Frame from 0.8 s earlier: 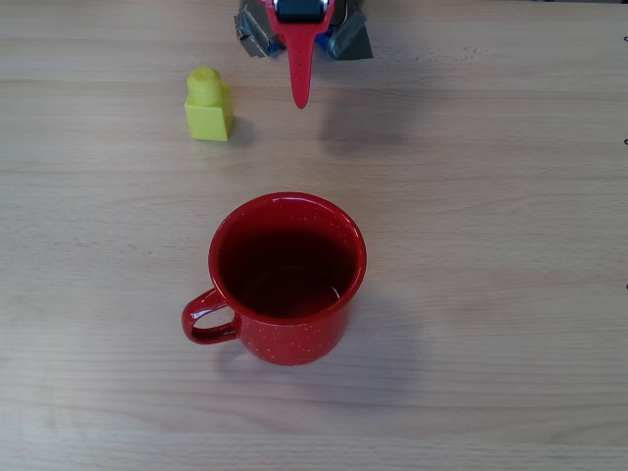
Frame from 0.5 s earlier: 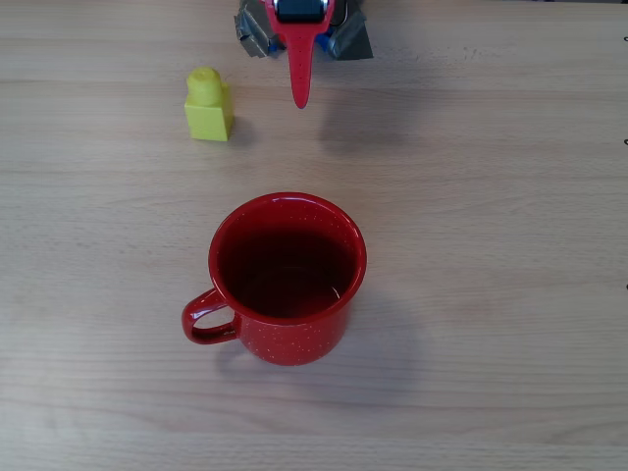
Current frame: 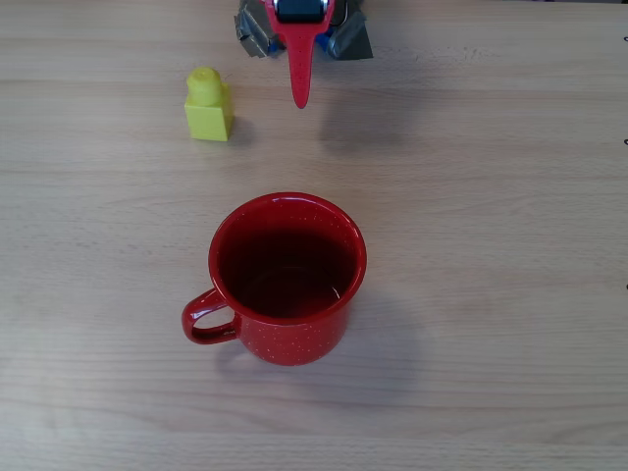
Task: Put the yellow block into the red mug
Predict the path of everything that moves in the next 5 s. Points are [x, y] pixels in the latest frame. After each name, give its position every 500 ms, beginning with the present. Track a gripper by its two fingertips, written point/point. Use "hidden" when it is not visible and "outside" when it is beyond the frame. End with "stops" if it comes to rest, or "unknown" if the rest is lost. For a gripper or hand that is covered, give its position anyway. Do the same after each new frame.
yellow block: [209, 105] [209, 105] [209, 105] [209, 105] [209, 105] [209, 105] [209, 102] [210, 96] [206, 87] [208, 80] [230, 82]
red and blue gripper: [300, 106]/[301, 101] [287, 90]/[289, 86] [243, 63]/[248, 59] [200, 42]/[208, 38] [187, 56]/[202, 29] [195, 86]/[210, 41] [200, 104]/[211, 61] [203, 118]/[212, 80] [197, 109]/[211, 72] [196, 103]/[215, 66] [217, 108]/[237, 65]

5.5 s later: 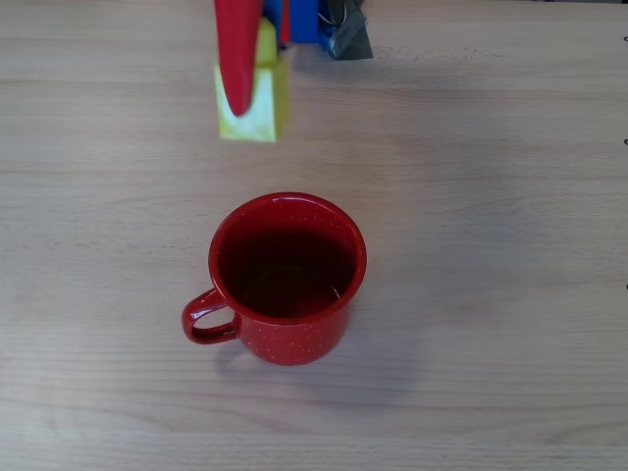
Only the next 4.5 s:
yellow block: [252, 84] [279, 187] [282, 232] [284, 256] [286, 277] [287, 290] stops
red and blue gripper: [238, 114]/[259, 65] [267, 221]/[283, 167] [271, 263]/[286, 212] [274, 259]/[287, 222] [279, 247]/[288, 227] [282, 206]/[289, 199] [282, 123]/[287, 121] [283, 40]/[286, 43] [290, 55]/[293, 57] [299, 95]/[301, 95]

